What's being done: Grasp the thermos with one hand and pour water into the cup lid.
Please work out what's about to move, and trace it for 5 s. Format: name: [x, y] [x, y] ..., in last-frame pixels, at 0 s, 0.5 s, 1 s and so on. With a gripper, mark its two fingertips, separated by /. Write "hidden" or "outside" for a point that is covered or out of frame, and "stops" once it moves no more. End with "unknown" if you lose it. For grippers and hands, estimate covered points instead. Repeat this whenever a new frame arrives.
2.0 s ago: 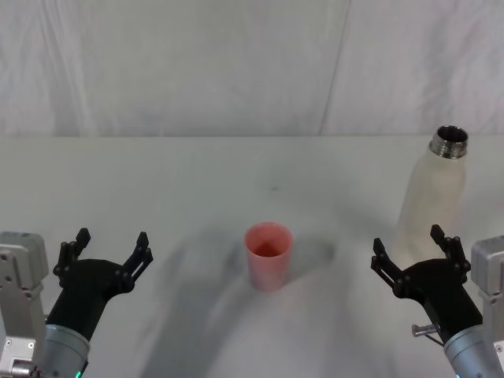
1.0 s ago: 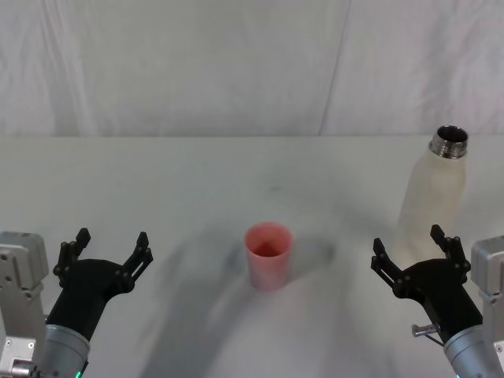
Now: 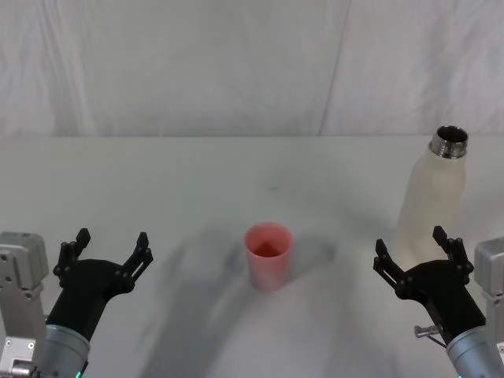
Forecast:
robot's right gripper: [379, 241]/[434, 231] [382, 252]/[435, 243] [390, 248]/[442, 239] [397, 232]/[447, 228] [406, 222]/[457, 219] [410, 218]/[461, 214] [409, 214]/[460, 210] [406, 208]/[456, 204] [403, 203]/[452, 198] [399, 197]/[447, 192] [399, 197]/[447, 192]

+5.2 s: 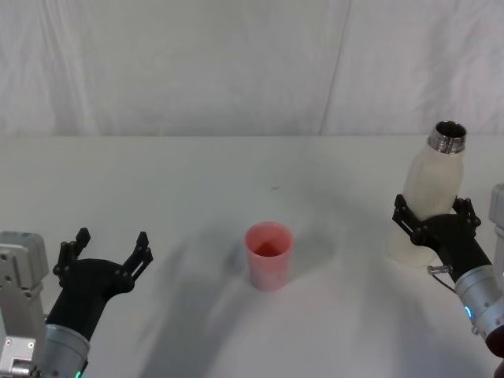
cream thermos bottle: [428, 197] [435, 190] [433, 174] [414, 174] [386, 186] [359, 198] [352, 204] stops
robot's right gripper: [400, 197]/[446, 192] [406, 194]/[454, 185] [406, 181]/[456, 167] [384, 179]/[431, 153] [351, 203]/[388, 168] [340, 215]/[368, 176] [337, 222]/[357, 182] [336, 221]/[353, 181] stops

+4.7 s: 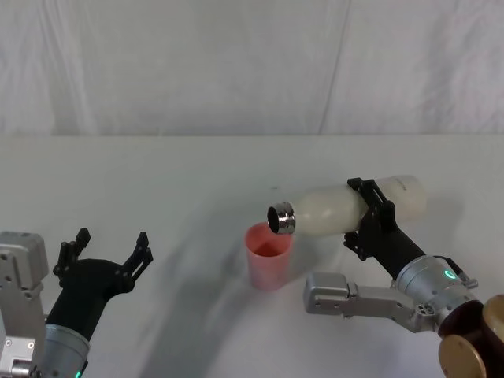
cream thermos bottle: [350, 206] [350, 205] [352, 200] [355, 196] [358, 192] [358, 190] [359, 187] [358, 185] [356, 184] [355, 182] [355, 179]
robot's right gripper: [338, 222]/[350, 183] [338, 221]/[349, 181] [340, 219]/[349, 180] [344, 214]/[353, 174] [346, 207]/[355, 168] [346, 205]/[355, 165] [347, 203]/[355, 163] [346, 201]/[354, 161] [345, 199]/[353, 159] stops

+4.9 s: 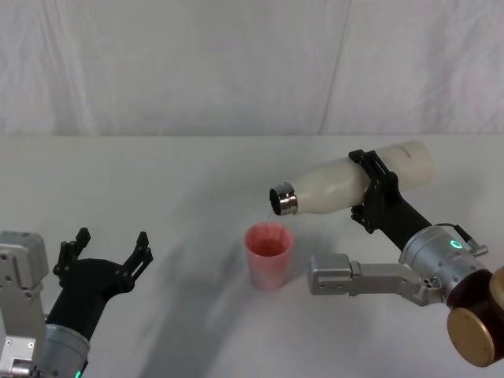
cream thermos bottle: [355, 180] [356, 178] [356, 178] [356, 177] [358, 176] [374, 165] [390, 154] [410, 156] [428, 174] [431, 187] [431, 192]
robot's right gripper: [343, 196]/[351, 156] [344, 194]/[352, 154] [345, 193]/[353, 153] [344, 194]/[352, 153] [339, 193]/[358, 152] [340, 178]/[375, 140] [350, 167]/[394, 135] [383, 163]/[431, 146] [397, 180]/[443, 170] [401, 190]/[447, 181] [402, 195]/[448, 187]

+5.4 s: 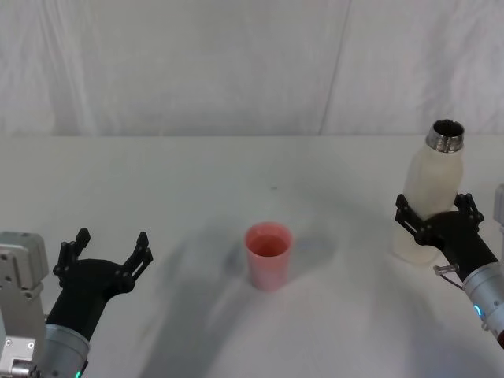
robot's right gripper: [400, 196]/[446, 188] [399, 195]/[444, 187] [399, 195]/[444, 187] [398, 195]/[446, 187] [399, 196]/[446, 188] [400, 197]/[448, 188] [404, 198]/[453, 189] [406, 201]/[454, 191] [405, 203]/[454, 193] [405, 208]/[455, 198] [410, 215]/[461, 205]

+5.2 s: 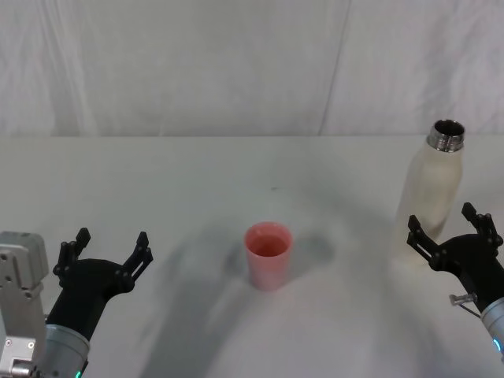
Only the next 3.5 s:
robot's right gripper: [412, 217]/[463, 207] [408, 228]/[459, 217] [390, 242]/[440, 230] [369, 254]/[417, 240] [356, 253]/[403, 238] stops

